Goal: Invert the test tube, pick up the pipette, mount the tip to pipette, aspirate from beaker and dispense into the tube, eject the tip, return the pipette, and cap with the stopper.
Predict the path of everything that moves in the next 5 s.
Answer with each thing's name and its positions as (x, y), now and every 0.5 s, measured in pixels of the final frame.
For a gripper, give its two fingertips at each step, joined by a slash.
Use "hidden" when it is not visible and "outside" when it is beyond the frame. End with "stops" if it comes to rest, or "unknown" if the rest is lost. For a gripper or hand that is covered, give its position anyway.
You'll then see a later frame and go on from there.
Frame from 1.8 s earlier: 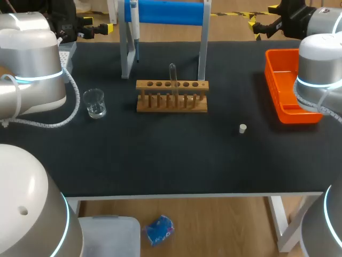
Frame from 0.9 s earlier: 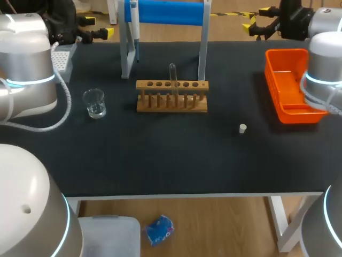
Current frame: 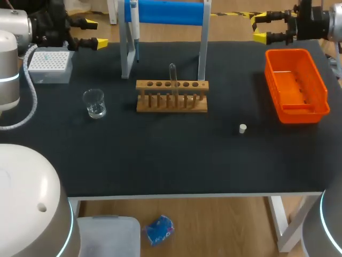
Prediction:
robot's left gripper: (98, 26)/(107, 40) (103, 29)/(114, 46) (106, 40)/(120, 58) (118, 50)/(129, 68) (133, 60)/(140, 77) stops
robot's right gripper: (251, 36)/(252, 20) (246, 49)/(243, 29) (238, 63)/(235, 42) (233, 72)/(230, 50) (212, 90)/(209, 69) (208, 92)/(204, 72) (186, 93)/(182, 73) (172, 89)/(168, 73) (167, 85)/(165, 77) (167, 83)/(166, 79) (168, 81)/(168, 76)

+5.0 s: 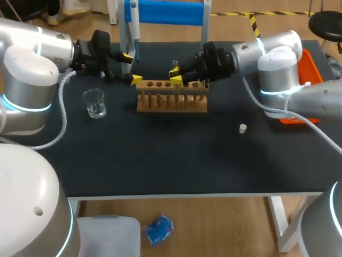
glass test tube: (176, 83) (177, 82) (177, 78) (178, 74) (181, 66) (186, 65) (188, 69) (187, 70) (187, 70) (184, 73) (179, 78)
robot's left gripper: (134, 61)/(141, 78) (134, 61)/(141, 78) (134, 61)/(141, 78) (134, 61)/(141, 78) (132, 53)/(140, 72) (130, 52)/(140, 75) (141, 48)/(148, 76) (144, 49)/(147, 80) (151, 62)/(152, 89) (160, 76)/(157, 94) (174, 87)/(170, 104)
robot's right gripper: (168, 81)/(168, 76) (170, 79)/(169, 75) (171, 75)/(170, 71) (171, 70)/(170, 65) (174, 59)/(173, 55) (179, 54)/(178, 52) (180, 54)/(179, 55) (181, 55)/(179, 57) (179, 55)/(178, 58) (177, 58)/(176, 62) (171, 63)/(170, 67)

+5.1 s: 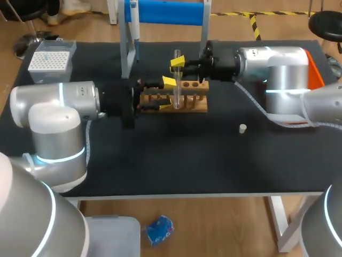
glass test tube: (177, 79) (176, 81) (175, 82) (174, 82) (170, 77) (161, 70) (156, 70) (160, 69) (164, 67) (169, 62) (174, 57)
robot's left gripper: (176, 86)/(171, 103) (183, 83)/(179, 98) (182, 87)/(180, 95) (183, 89)/(181, 95) (181, 86)/(180, 91) (169, 72)/(169, 78) (164, 70)/(163, 77) (168, 65)/(168, 73) (174, 62)/(174, 69) (176, 50)/(176, 56) (181, 46)/(182, 51)
robot's right gripper: (169, 64)/(169, 68) (166, 66)/(165, 71) (166, 68)/(166, 72) (165, 68)/(165, 73) (169, 62)/(168, 71) (190, 54)/(188, 63) (194, 59)/(192, 56) (199, 69)/(199, 59) (207, 78)/(207, 60) (215, 88)/(212, 68) (215, 92)/(211, 71)

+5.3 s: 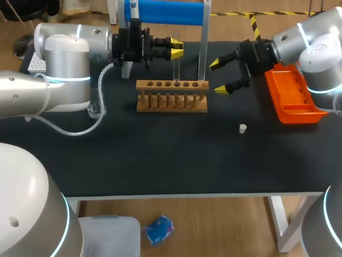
glass test tube: (176, 57) (175, 57) (175, 59) (177, 62) (177, 65) (177, 69) (177, 73) (177, 75) (177, 77) stops
robot's left gripper: (183, 46)/(183, 51) (182, 46)/(183, 51) (182, 49)/(182, 54) (183, 51)/(184, 56) (183, 54)/(184, 58) (184, 59)/(184, 63) (183, 64)/(183, 68) (182, 67)/(183, 71) (181, 66)/(182, 73) (159, 52)/(164, 70) (131, 46)/(141, 65)

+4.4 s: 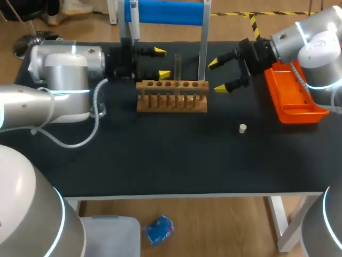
robot's left gripper: (165, 54)/(169, 71) (135, 47)/(143, 65) (123, 49)/(136, 67) (122, 49)/(137, 67) (115, 47)/(130, 64) (81, 45)/(96, 60) (69, 46)/(84, 60) (59, 46)/(75, 57) (42, 46)/(60, 57) (40, 50)/(59, 60) (37, 51)/(56, 58)
robot's right gripper: (213, 90)/(208, 70) (213, 90)/(208, 70) (213, 90)/(208, 70) (213, 90)/(208, 70) (212, 88)/(207, 69) (214, 91)/(209, 70) (217, 106)/(212, 84) (218, 117)/(211, 95) (221, 129)/(212, 108) stops

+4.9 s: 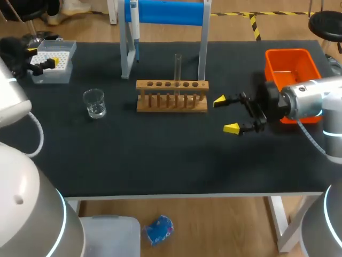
blue pipette tip: (46, 60) hidden hidden hidden hidden hidden hidden hidden (44, 51) (54, 45) (79, 50)
robot's left gripper: (38, 51)/(57, 58) (35, 51)/(54, 58) (34, 51)/(50, 56) (38, 50)/(48, 54) (40, 51)/(48, 54) (42, 52)/(47, 53) (44, 53)/(46, 54) (43, 49)/(45, 50) (41, 42)/(43, 43) (50, 31)/(51, 32) (83, 41)/(84, 42)

